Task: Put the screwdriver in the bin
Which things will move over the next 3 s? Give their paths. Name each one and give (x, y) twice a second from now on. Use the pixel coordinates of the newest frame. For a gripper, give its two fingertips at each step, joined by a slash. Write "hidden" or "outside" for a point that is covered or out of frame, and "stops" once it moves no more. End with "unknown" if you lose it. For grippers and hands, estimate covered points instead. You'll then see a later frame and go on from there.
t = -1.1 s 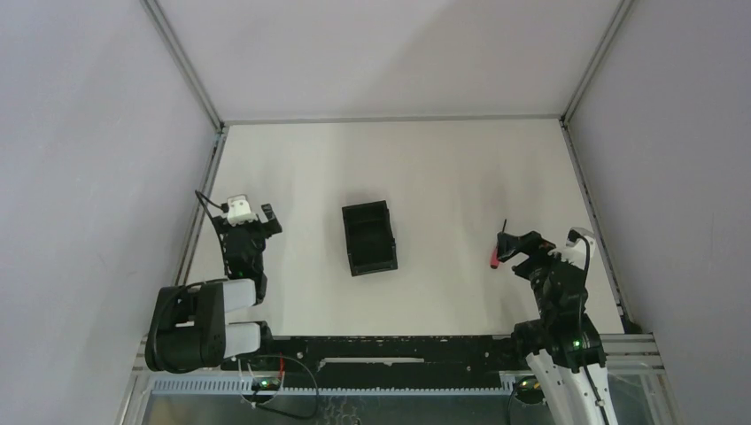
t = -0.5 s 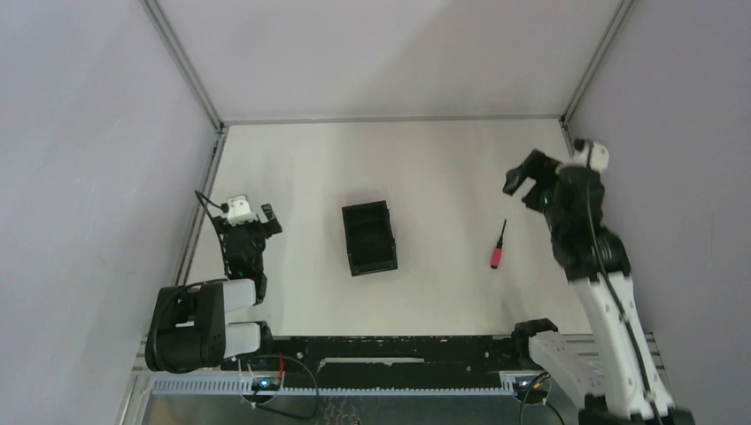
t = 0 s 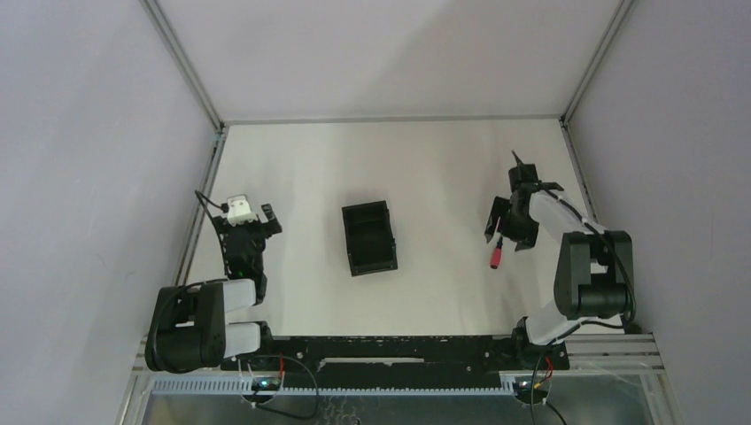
red-handled screwdriver: (499, 245) (503, 238) (486, 223) (420, 214) (372, 231) (370, 241) (371, 243)
right gripper: (487, 242)/(516, 250) (495, 239)/(513, 243) (481, 228)/(491, 229) (417, 220)/(427, 217) (370, 237)/(378, 232) (364, 244)/(378, 236) (359, 244)/(384, 232)

